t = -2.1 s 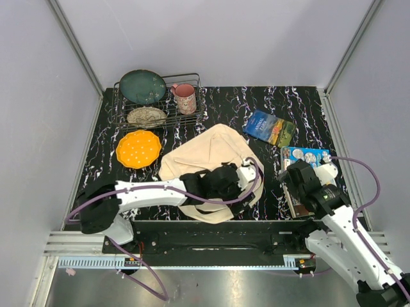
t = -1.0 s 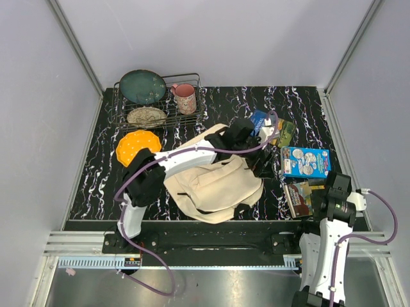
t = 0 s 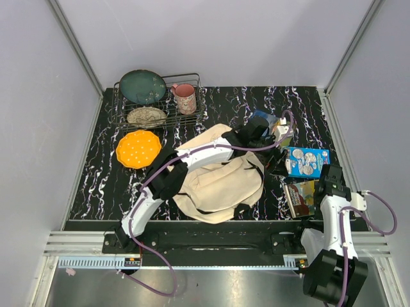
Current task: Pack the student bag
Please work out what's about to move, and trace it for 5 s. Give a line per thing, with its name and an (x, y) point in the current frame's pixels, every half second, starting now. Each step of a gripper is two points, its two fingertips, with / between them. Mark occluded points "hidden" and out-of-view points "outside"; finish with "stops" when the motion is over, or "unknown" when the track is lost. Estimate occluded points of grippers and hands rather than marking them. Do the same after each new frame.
yellow and brown paperback book: (309, 198) (309, 196) (308, 185) (304, 164) (303, 161) (302, 159) (302, 160) (302, 163) (304, 165) (304, 166) (304, 168)
bright blue book with white circles: (306, 162) (306, 162) (304, 155) (299, 138) (299, 136) stops
Animal Farm book: (270, 129) (270, 129) (267, 125) (259, 114) (258, 113) stops
robot's left gripper: (282, 161)/(288, 175) (281, 161)/(287, 175) (281, 157)/(287, 170) (280, 157)/(287, 170) (277, 141)/(288, 154) (278, 144)/(287, 155) (279, 148)/(287, 155) (277, 161)/(282, 164) (280, 156)/(287, 161) (283, 161)/(290, 164) (286, 164)/(288, 166)
robot's right gripper: (320, 192)/(321, 215) (318, 189)/(322, 211) (310, 181)/(322, 200) (298, 158)/(309, 173) (305, 163)/(315, 182) (310, 170)/(319, 190) (308, 171)/(317, 191) (305, 169)/(314, 188) (304, 169)/(314, 188) (301, 168)/(311, 187) (299, 171)/(308, 188)

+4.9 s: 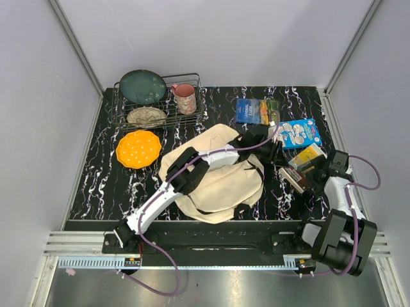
beige backpack: (213, 173) (213, 173) (208, 175) (205, 177) stops
yellow and brown paperback book: (304, 168) (301, 169) (299, 172) (298, 174) (297, 173) (295, 172) (294, 172) (288, 171) (286, 152) (282, 153) (279, 151)
robot's left gripper: (285, 164)/(289, 166) (283, 168)/(283, 168) (269, 178)/(275, 180) (285, 161)/(294, 166) (282, 171)/(291, 175) (283, 170)/(289, 172) (287, 170)/(287, 170) (278, 165)/(279, 165) (272, 149)/(273, 150) (268, 150)/(269, 151) (267, 146)/(268, 146)
robot's right gripper: (299, 171)/(308, 188) (297, 173)/(307, 190) (302, 173)/(312, 192) (304, 177)/(313, 197) (299, 174)/(309, 193) (294, 172)/(304, 190) (293, 173)/(302, 191) (306, 154)/(317, 173) (299, 150)/(309, 167) (289, 153)/(297, 168) (284, 152)/(291, 165)

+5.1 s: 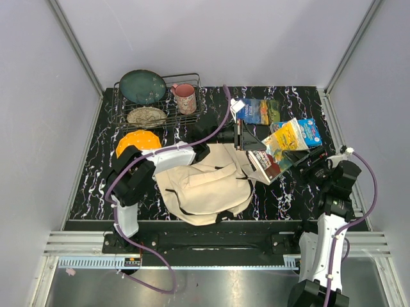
yellow and brown paperback book: (279, 151) (278, 152) (276, 156) (270, 159) (268, 162) (267, 164) (266, 164) (256, 152) (243, 135) (233, 131) (226, 132)
robot's left gripper: (266, 147)/(267, 147) (266, 148)/(266, 148) (262, 150)/(265, 152) (245, 147)/(255, 155) (255, 150)/(261, 157) (263, 155)/(261, 159) (262, 157)/(262, 157) (251, 150)/(252, 151) (236, 128)/(238, 128) (227, 130)/(229, 128) (220, 133)/(222, 131)
robot's right gripper: (284, 152)/(289, 164) (284, 151)/(286, 158) (285, 156)/(286, 158) (278, 157)/(279, 158) (277, 158)/(277, 158) (275, 161)/(275, 161) (274, 160)/(275, 160) (274, 157)/(278, 161) (273, 153)/(277, 160) (250, 153)/(256, 161) (236, 151)/(242, 158)

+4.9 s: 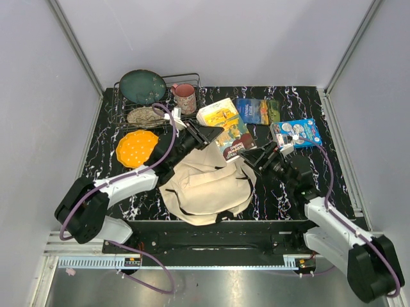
beige backpack: (205, 177) (205, 177) (205, 177) (205, 177) (205, 177) (205, 177) (205, 177) (208, 178) (209, 177) (214, 173) (215, 166)
yellow and brown paperback book: (227, 130) (224, 137) (230, 138) (269, 149) (283, 155) (287, 158) (288, 157) (288, 157) (287, 157) (279, 160) (255, 172)
robot's left gripper: (221, 130)/(223, 128) (218, 137)/(220, 135) (210, 139)/(219, 134) (204, 160)/(218, 172) (217, 195)/(226, 216) (220, 199)/(226, 212) (223, 203)/(223, 203) (227, 195)/(229, 198) (230, 196)/(230, 196) (225, 154)/(225, 154) (225, 136)/(225, 136)
robot's right gripper: (239, 152)/(245, 160) (230, 149)/(233, 154) (236, 151)/(237, 152) (272, 161)/(274, 163) (281, 166)/(284, 169) (284, 167)/(287, 170) (284, 167)/(288, 170) (284, 167)/(287, 169) (285, 167)/(288, 170) (279, 169)/(282, 171) (259, 182)/(261, 184)

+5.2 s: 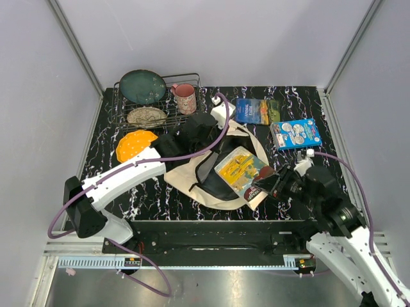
beige backpack: (217, 165) (215, 166) (214, 165) (213, 165) stops
yellow and brown paperback book: (245, 178) (235, 168) (228, 161) (221, 155) (217, 154) (213, 149) (210, 151) (209, 152) (208, 152) (209, 155) (210, 157)
robot's right gripper: (253, 183)/(255, 185) (237, 174)/(239, 176) (234, 154)/(235, 157) (225, 161)/(227, 164) (216, 159)/(218, 161) (209, 154)/(211, 157) (206, 155)/(214, 162) (212, 160)/(215, 162) (206, 156)/(209, 159) (211, 155)/(222, 166) (231, 155)/(244, 165)

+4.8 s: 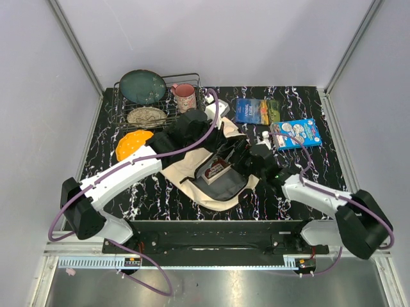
bright blue book with white circles: (297, 134) (297, 134) (297, 134) (297, 134) (295, 139) (290, 153) (287, 159) (286, 159) (286, 159) (285, 157) (284, 155)
robot's left gripper: (226, 140)/(226, 140) (219, 137)/(237, 149) (217, 130)/(234, 145) (218, 135)/(234, 150) (218, 137)/(234, 152) (229, 132)/(244, 148) (258, 128)/(270, 142) (268, 135)/(279, 145) (265, 144)/(277, 148) (267, 151)/(274, 152) (266, 151)/(270, 152)
robot's right gripper: (219, 154)/(232, 165) (259, 151)/(272, 163) (297, 133)/(309, 150) (303, 110)/(317, 124) (302, 122)/(319, 130) (289, 138)/(308, 142) (311, 122)/(328, 136) (291, 157)/(301, 175) (289, 156)/(297, 174) (287, 153)/(293, 172) (288, 152)/(293, 167)

